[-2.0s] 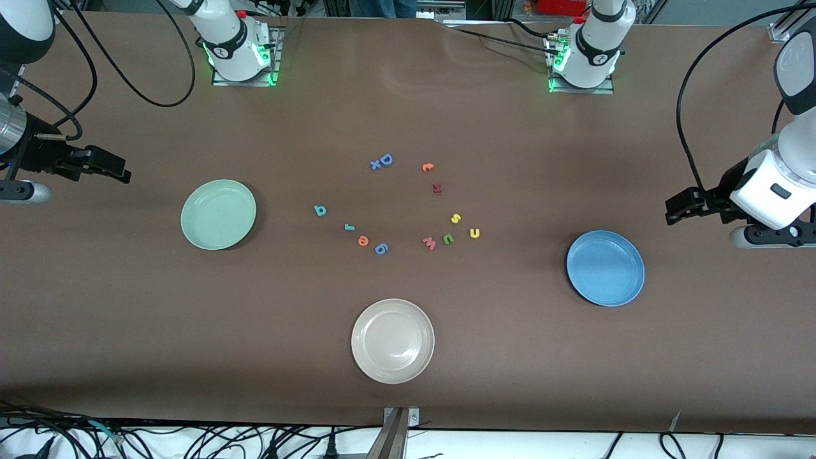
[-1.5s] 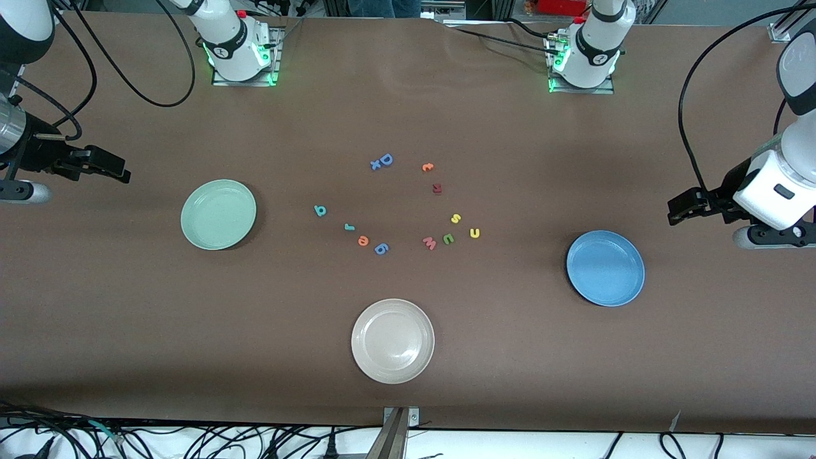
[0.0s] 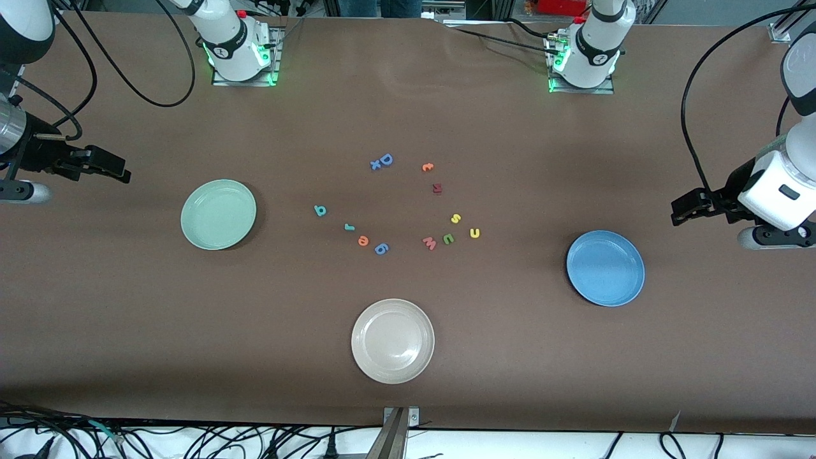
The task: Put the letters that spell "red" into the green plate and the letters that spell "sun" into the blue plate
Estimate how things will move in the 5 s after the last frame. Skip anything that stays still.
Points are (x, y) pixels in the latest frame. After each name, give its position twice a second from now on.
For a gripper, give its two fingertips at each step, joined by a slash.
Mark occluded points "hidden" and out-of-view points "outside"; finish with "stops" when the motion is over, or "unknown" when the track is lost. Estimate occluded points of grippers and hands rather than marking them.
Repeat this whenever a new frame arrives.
robot's left gripper: (675, 220)/(725, 218) (675, 220)/(726, 218) (676, 220)/(727, 218) (677, 220)/(728, 218) (691, 222)/(742, 218) (701, 222)/(755, 218) (700, 222)/(755, 218) (697, 222)/(750, 218) (658, 241)/(699, 237) (574, 232)/(615, 236) (513, 234)/(551, 238)
robot's right gripper: (81, 176)/(127, 179) (81, 176)/(127, 179) (81, 176)/(127, 179) (82, 176)/(127, 179) (82, 176)/(128, 179) (92, 176)/(138, 179) (172, 177)/(216, 182) (265, 184)/(304, 190) (292, 193)/(326, 198) (303, 205)/(335, 209) (306, 210)/(336, 212)

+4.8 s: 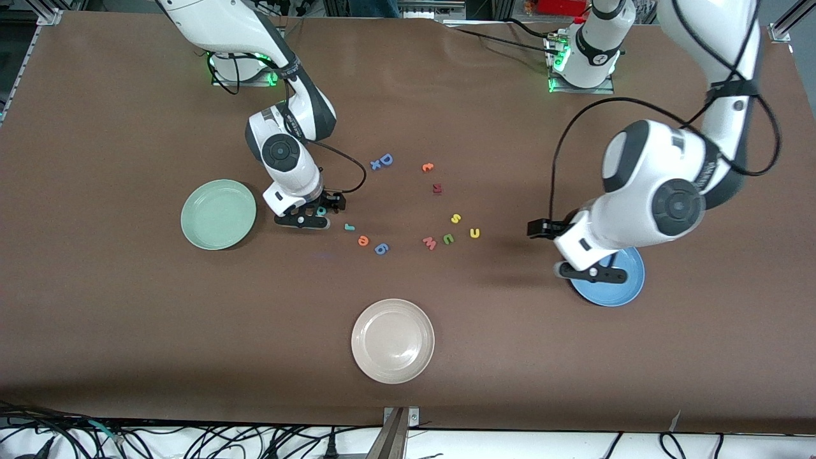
teal letter d: (320, 210) (320, 210) (319, 210) (291, 210) hidden hidden hidden hidden (229, 205) stops
yellow letter u: (474, 232) (474, 232) hidden hidden hidden hidden hidden hidden hidden hidden (606, 273)
robot's left gripper: (534, 234)/(572, 239) (474, 231)/(510, 233) (460, 225)/(492, 227) (462, 231)/(494, 233) (460, 230)/(489, 232) (466, 233)/(483, 234) (470, 235)/(479, 235) (473, 238)/(482, 238) (515, 254)/(525, 254) (583, 266)/(593, 268) (601, 265)/(619, 271)
robot's right gripper: (305, 208)/(335, 210) (308, 209)/(333, 211) (316, 211)/(327, 211) (291, 208)/(302, 208) (230, 205)/(241, 204) (218, 204)/(229, 204) (207, 205)/(239, 204) (238, 201)/(272, 202) (293, 215)/(327, 214) (323, 224)/(355, 221) (339, 231)/(367, 226)

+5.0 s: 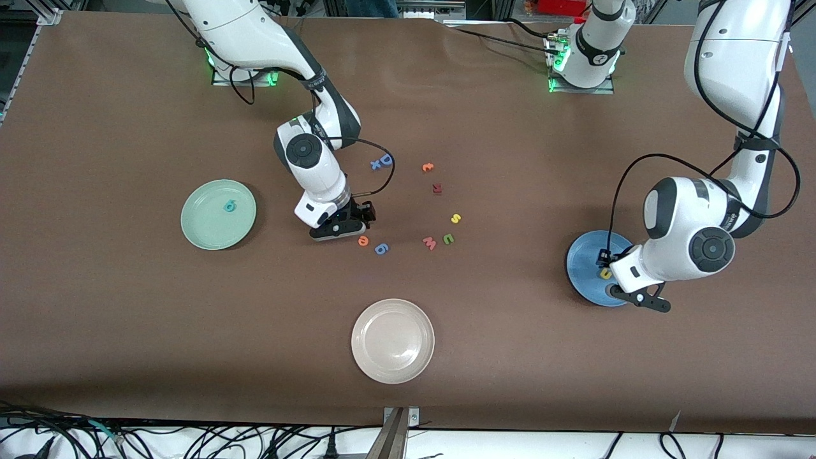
robot's left gripper: (601, 265)/(619, 271) (545, 257)/(579, 264) (487, 241)/(521, 244) (452, 226)/(485, 226) (445, 218)/(477, 217) (443, 217)/(473, 217) (447, 219)/(470, 218) (447, 219)/(464, 219) (449, 219)/(459, 219) (459, 228)/(469, 227) (502, 247)/(513, 247)
robot's right gripper: (339, 231)/(367, 226) (345, 233)/(358, 231) (339, 231)/(349, 229) (280, 225)/(290, 222) (214, 220)/(223, 216) (194, 219)/(221, 208) (232, 227)/(262, 210) (290, 234)/(322, 218) (316, 240)/(347, 224) (349, 245)/(379, 229) (351, 247)/(380, 231)

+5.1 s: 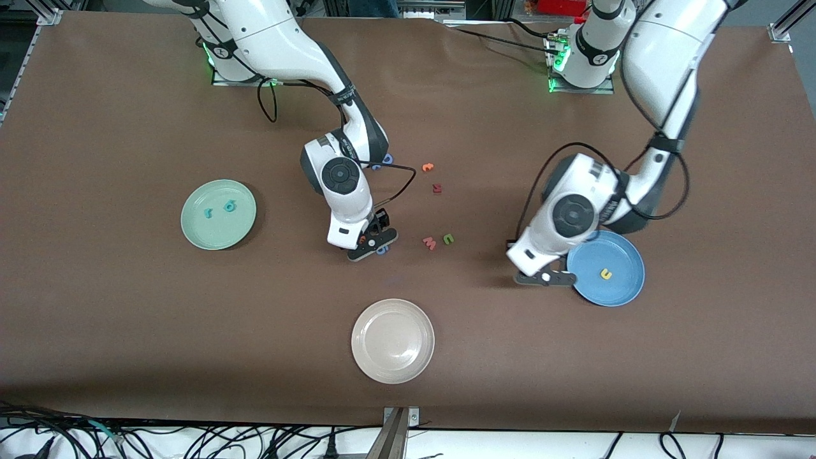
robot's left gripper: (521, 253)/(532, 253) (585, 266)/(596, 269) (579, 265)/(601, 272) (512, 253)/(547, 258) (450, 239)/(484, 238) (444, 241)/(476, 239) (439, 237)/(470, 236) (442, 239)/(472, 238) (438, 235)/(466, 234) (441, 237)/(464, 235) (443, 237)/(457, 236)
robot's right gripper: (352, 247)/(378, 233) (361, 244)/(370, 240) (337, 240)/(347, 236) (282, 228)/(292, 224) (216, 225)/(225, 219) (203, 225)/(217, 214) (198, 229)/(226, 207) (203, 221)/(233, 201) stops

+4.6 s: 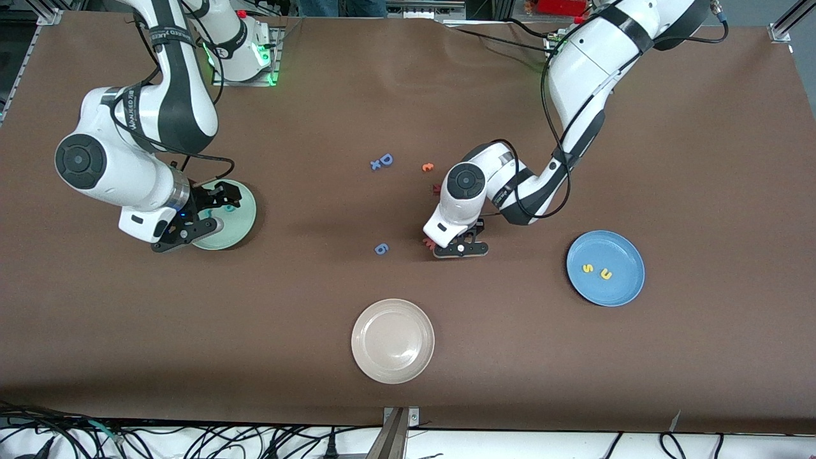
robot's left gripper: (442, 237)/(462, 236) (443, 237)/(456, 236) (444, 237)/(455, 236) (452, 247)/(463, 246) (480, 258)/(491, 257) (521, 266)/(534, 267) (576, 275)/(588, 278) (600, 276)/(614, 280) (596, 273)/(631, 282) (635, 260)/(676, 268) (647, 251)/(690, 258)

